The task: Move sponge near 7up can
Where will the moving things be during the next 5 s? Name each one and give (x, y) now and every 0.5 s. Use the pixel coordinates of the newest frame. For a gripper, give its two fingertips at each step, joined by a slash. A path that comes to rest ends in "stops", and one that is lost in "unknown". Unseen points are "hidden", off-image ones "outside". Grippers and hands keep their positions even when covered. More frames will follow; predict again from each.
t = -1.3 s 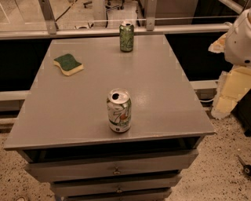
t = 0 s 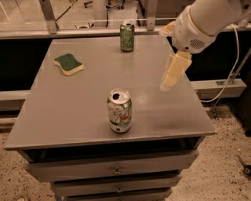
green and yellow sponge: (69, 64) (69, 64) (69, 64) (69, 64) (69, 64) (69, 64) (69, 64) (69, 64) (69, 64) (68, 64) (71, 60)
robot gripper: (164, 89)/(160, 33) (141, 81)/(139, 27) (138, 80)/(137, 26) (123, 80)/(125, 28) (95, 80)/(103, 35) (80, 79)/(93, 39) (65, 78)/(83, 43) (63, 79)/(83, 46) (61, 79)/(79, 50) (64, 74)/(74, 55) (69, 68)/(77, 52)

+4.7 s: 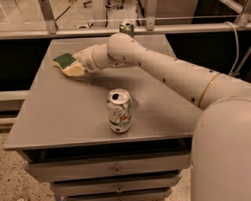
green and yellow sponge: (67, 64) (78, 59) (99, 59) (125, 62) (141, 71) (149, 83) (148, 94) (146, 102) (146, 108) (146, 111) (147, 112)
robot gripper: (65, 73)/(73, 56) (77, 68)/(84, 52) (100, 69)/(105, 51) (127, 72)/(131, 53) (145, 82)/(146, 62) (156, 95)/(154, 73) (156, 105)/(150, 83) (156, 113)/(147, 91) (157, 118)/(147, 95) (161, 123)/(149, 91) (173, 126)/(153, 73)

